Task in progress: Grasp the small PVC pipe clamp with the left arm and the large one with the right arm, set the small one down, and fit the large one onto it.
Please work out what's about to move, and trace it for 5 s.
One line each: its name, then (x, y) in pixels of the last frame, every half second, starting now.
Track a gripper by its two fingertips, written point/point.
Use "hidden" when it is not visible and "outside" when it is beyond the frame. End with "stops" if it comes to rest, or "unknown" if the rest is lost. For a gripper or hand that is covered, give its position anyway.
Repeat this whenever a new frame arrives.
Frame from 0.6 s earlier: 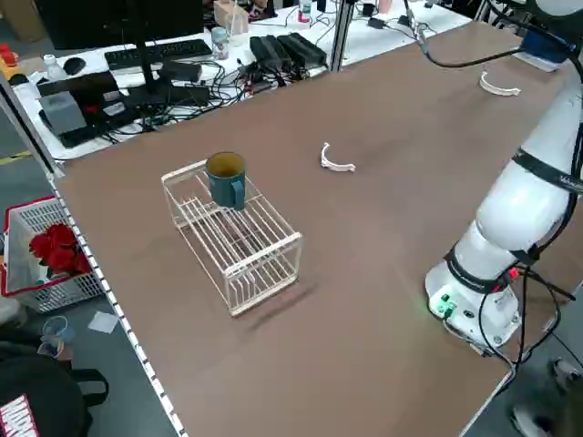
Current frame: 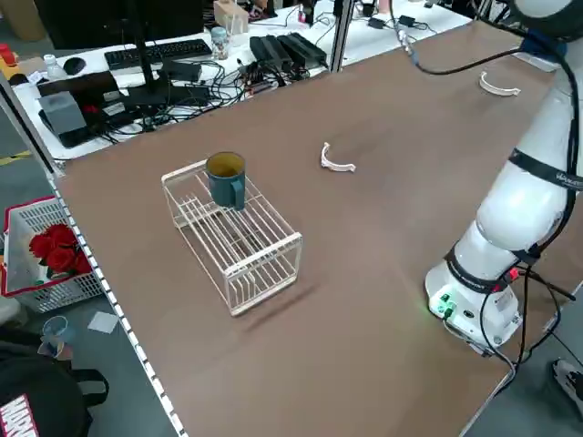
small white PVC pipe clamp: (337, 158) (337, 158) (337, 158) (337, 158) (337, 158) (337, 155) (338, 151) (375, 134) (413, 117) (434, 109) (431, 116)
left gripper: outside outside (324, 141)/(342, 133) (323, 149)/(340, 141) (321, 162)/(337, 156) (322, 161)/(333, 155) (323, 156)/(330, 151) (362, 138)/(368, 134) (400, 121)/(406, 117) (422, 113)/(428, 109) (420, 121)/(426, 116)
right gripper: outside outside (484, 57)/(498, 58) (483, 67)/(497, 67) (482, 84)/(496, 82) (484, 89)/(494, 85) (486, 90)/(491, 86) (486, 85)/(492, 81) (487, 80)/(492, 76) (487, 73)/(492, 69) (486, 62)/(491, 58)

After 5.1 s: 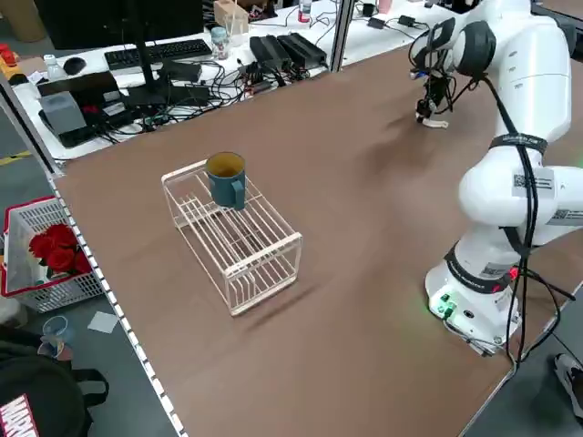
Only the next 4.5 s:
large white PVC pipe clamp: hidden hidden (445, 72) (441, 81) (435, 97) (430, 113) (427, 119) stops
left gripper: (419, 122)/(425, 117) (390, 89)/(401, 84) (361, 57)/(377, 51) outside outside outside outside outside outside outside
right gripper: (486, 60)/(491, 56) (461, 65)/(466, 60) (436, 70)/(442, 65) (424, 82)/(429, 77) (419, 98)/(424, 94) (414, 115)/(420, 110) (411, 115)/(421, 110) (409, 104)/(424, 100) outside outside

